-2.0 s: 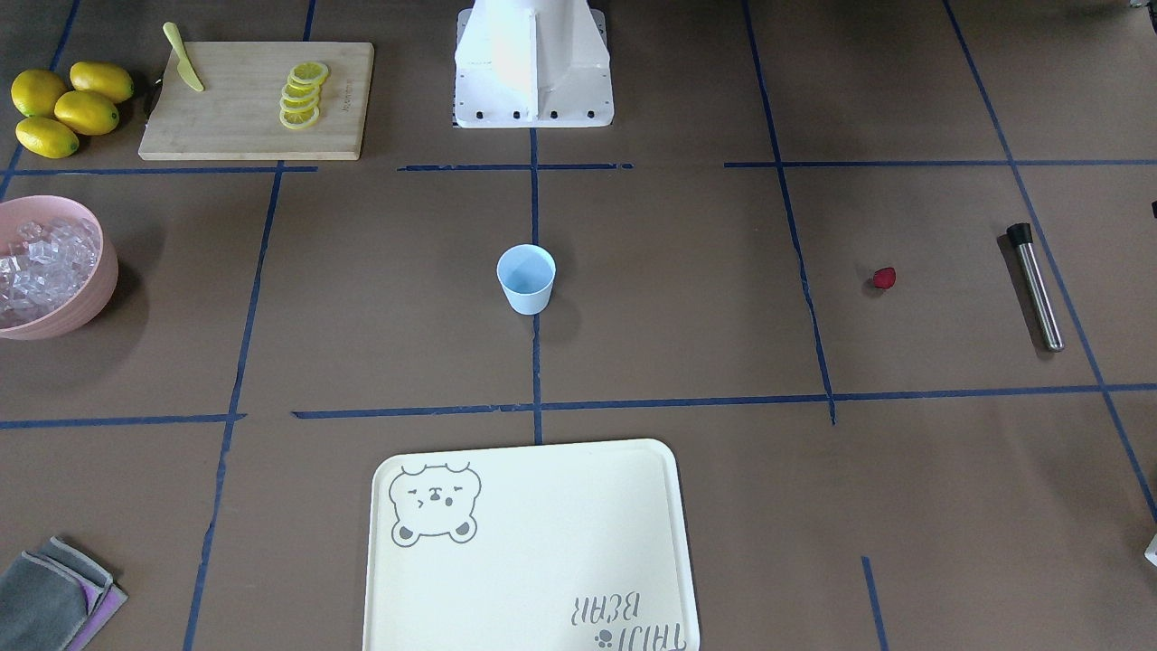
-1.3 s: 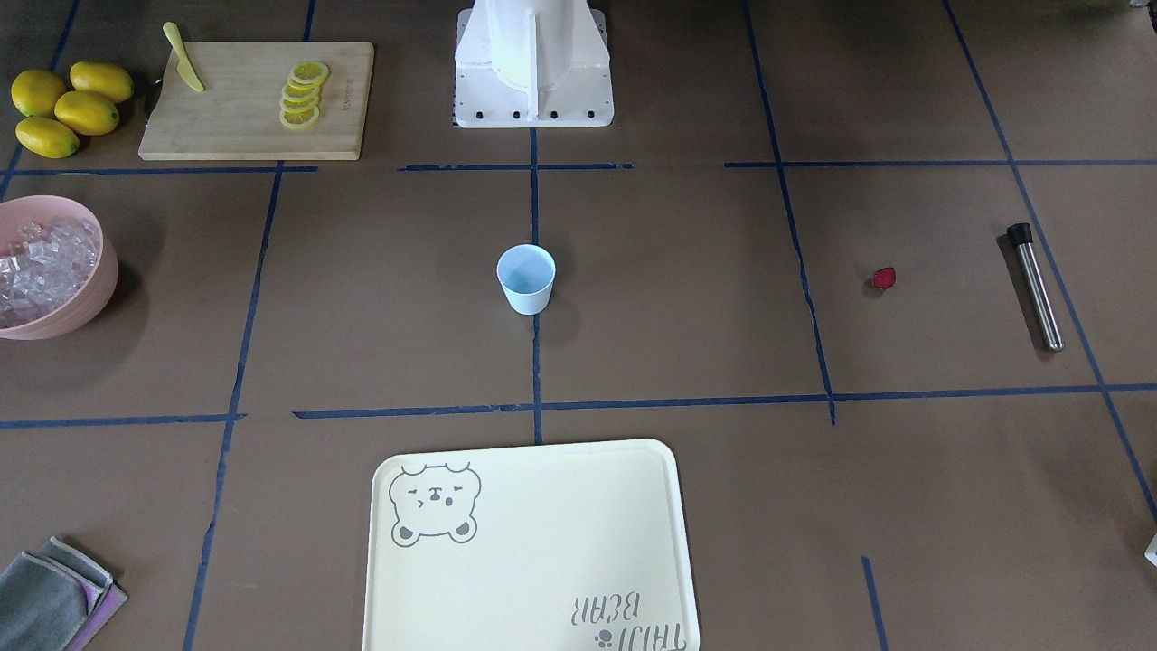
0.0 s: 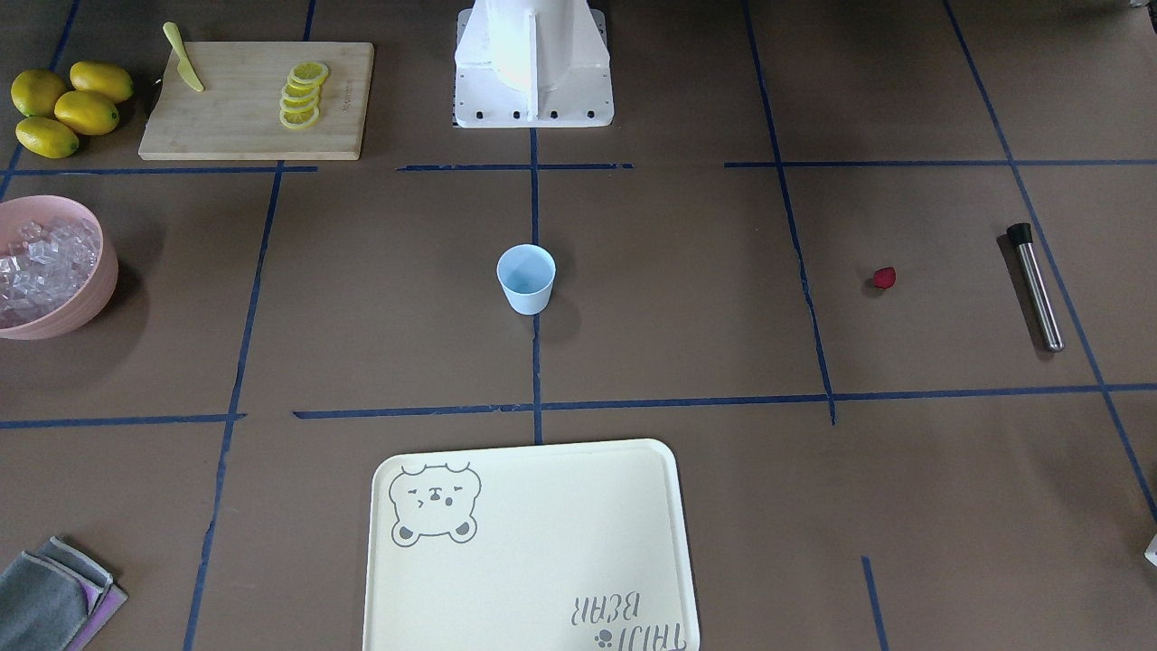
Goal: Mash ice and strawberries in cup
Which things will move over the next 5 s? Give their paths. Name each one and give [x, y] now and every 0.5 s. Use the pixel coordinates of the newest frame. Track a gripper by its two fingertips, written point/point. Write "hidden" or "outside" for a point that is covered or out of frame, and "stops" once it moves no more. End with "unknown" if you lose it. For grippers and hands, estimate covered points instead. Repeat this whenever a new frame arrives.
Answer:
clear ice cube: [52, 257] [52, 257] [52, 257] [52, 257] [52, 257] [52, 257] [52, 257] [52, 257] [126, 249] [237, 237] [329, 242]
robot's right gripper: outside outside [54, 250]/[1, 238] [64, 255]/[20, 234] [70, 255]/[29, 234] [61, 257]/[25, 238] [56, 256]/[36, 246] [56, 255]/[43, 248] [77, 243]/[64, 237] [221, 234]/[209, 230] [423, 237]/[411, 232]

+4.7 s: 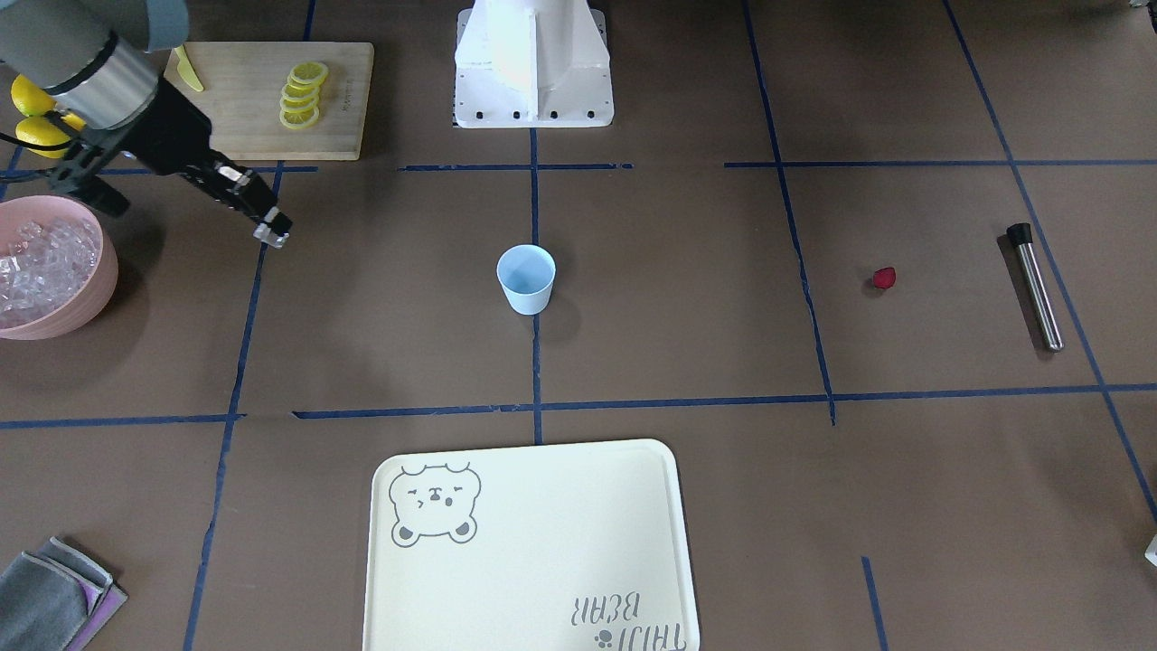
clear ice cube: [273, 233] [355, 245] [437, 258] [519, 270] [527, 277] [527, 283] stops
robot's right gripper: [286, 228]/[275, 224] [468, 241]/[455, 236] [522, 249]/[509, 243] [532, 249]/[509, 240] [482, 253]/[439, 234] [248, 246]/[197, 237] [87, 225]/[19, 232] [25, 231]/outside [30, 239]/outside [41, 249]/outside [39, 250]/outside

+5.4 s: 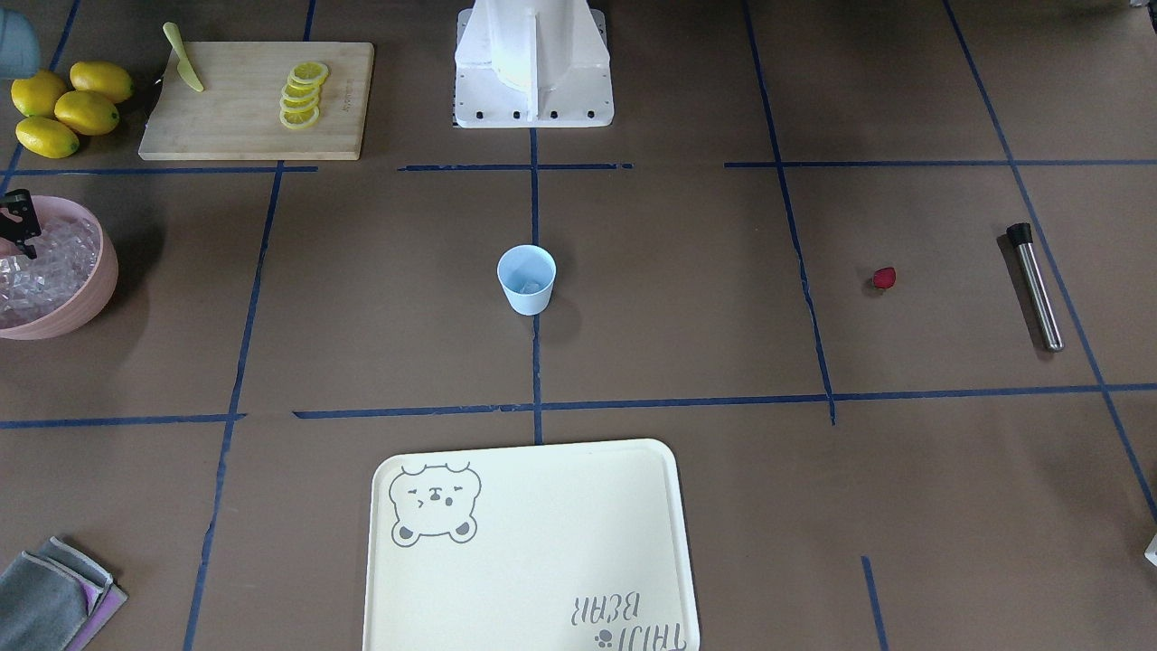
clear ice cube: [29, 253] [38, 243] [47, 233] [93, 225] [310, 229] [453, 250] [506, 260] [518, 272] [524, 286] stops
robot's right gripper: [28, 256]/outside [24, 255]/[6, 261] [48, 230]/[30, 236] [166, 218]/[151, 223] [369, 220]/[354, 222] [497, 248]/[483, 248] [519, 250]/[504, 250] [536, 243]/[488, 243] [414, 239]/[364, 240] [184, 233]/[124, 243] [58, 226]/outside

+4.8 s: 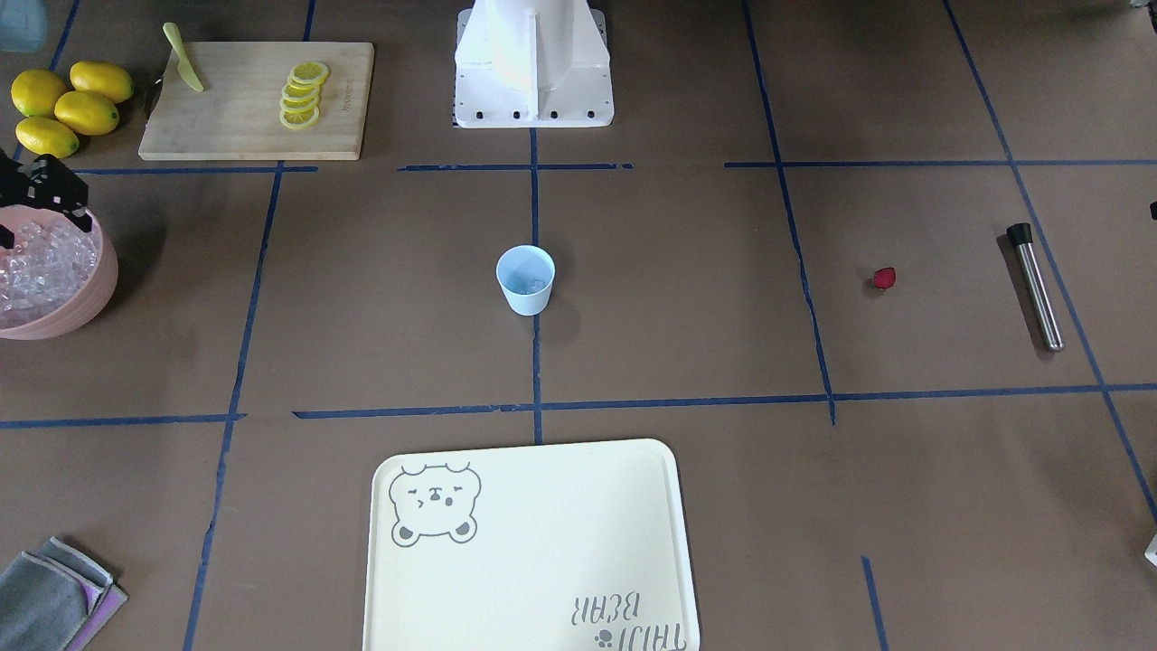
clear ice cube: [43, 282] [43, 282] [43, 282] [43, 282] [43, 282] [43, 282] [43, 282] [43, 282] [58, 281] [214, 265] [370, 249]
robot's right gripper: [87, 227]/[18, 244] [43, 232]/outside [44, 244]/outside [53, 256]/outside [62, 257]/outside [65, 260]/outside [68, 263]/[11, 283] [56, 276]/[37, 283] [66, 268]/[50, 275] [160, 238]/[144, 243] [378, 228]/[363, 230]

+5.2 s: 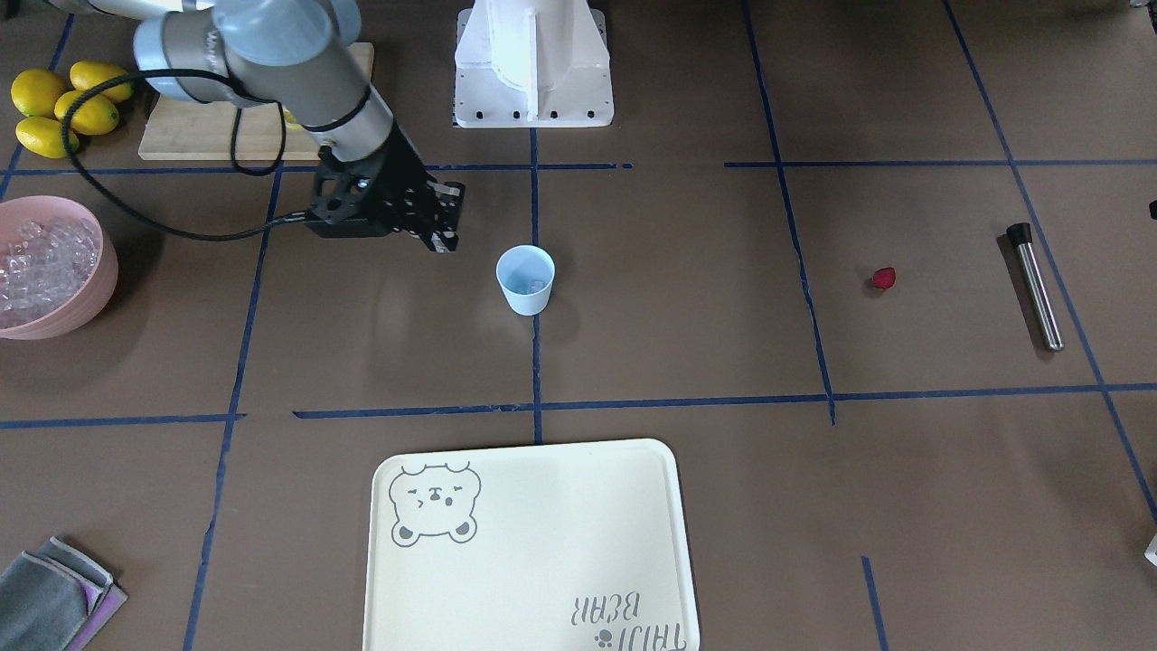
red strawberry: [884, 278] [884, 278] [884, 278] [884, 278] [884, 278] [884, 278] [884, 278] [884, 278] [823, 271] [757, 263] [692, 255]
clear ice cube: [439, 242] [502, 263] [517, 275] [524, 284] stops
robot's left gripper: outside/[1130, 206] outside/[1131, 207] outside/[1131, 207] outside/[1114, 210] [1044, 261]/[984, 243] [938, 274]/[880, 265] [913, 275]/[855, 270] [905, 275]/[849, 271] [896, 277]/[850, 273] [843, 278]/[824, 275] [671, 252]/[652, 249]
robot's right gripper: [452, 241]/[437, 242] [514, 262]/[500, 262] [522, 260]/[501, 260] [533, 253]/[473, 254] [377, 234]/[317, 238] [251, 227]/[189, 235] [241, 229]/[179, 236] stops

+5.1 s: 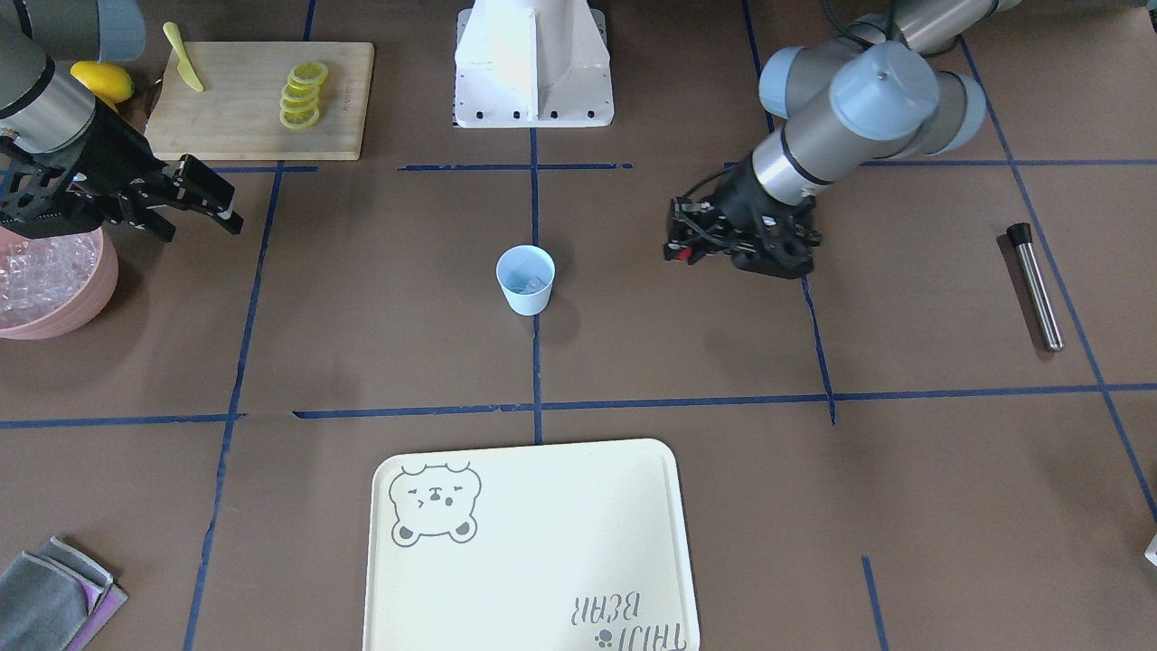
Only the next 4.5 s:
red strawberry: [682, 253] [587, 253] [523, 257] [529, 270] [533, 278] stops
robot's left gripper: [641, 246]/[622, 242] [527, 249]/[508, 244] [518, 257]/[499, 251] [535, 259]/[501, 248] [558, 255]/[518, 241] [733, 276]/[695, 265] [953, 298]/[912, 287] [1059, 312]/[1016, 309] [1066, 307]/[1025, 309] [1053, 304]/[1012, 306]
robot's right gripper: [237, 227]/[175, 235] [235, 230]/[173, 238] [235, 231]/[172, 238] [235, 230]/[173, 237] [228, 232]/[166, 238] [173, 235]/[108, 243] [113, 237]/[45, 246] stops

